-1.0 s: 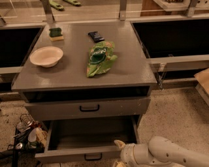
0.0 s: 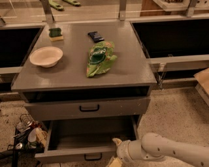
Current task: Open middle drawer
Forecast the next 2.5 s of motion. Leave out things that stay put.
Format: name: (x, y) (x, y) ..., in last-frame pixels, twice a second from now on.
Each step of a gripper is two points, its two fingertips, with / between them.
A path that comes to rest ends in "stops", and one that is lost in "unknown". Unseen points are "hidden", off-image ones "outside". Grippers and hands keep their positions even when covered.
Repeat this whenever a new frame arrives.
gray drawer with black handle: (91, 139) (91, 139) (91, 139) (91, 140) (91, 143) (91, 147)
robot gripper: (113, 139)/(108, 166) (112, 140)/(108, 166) (109, 142)/(107, 166) (108, 144)/(107, 166) (108, 148)/(107, 166) (111, 155)/(111, 166)

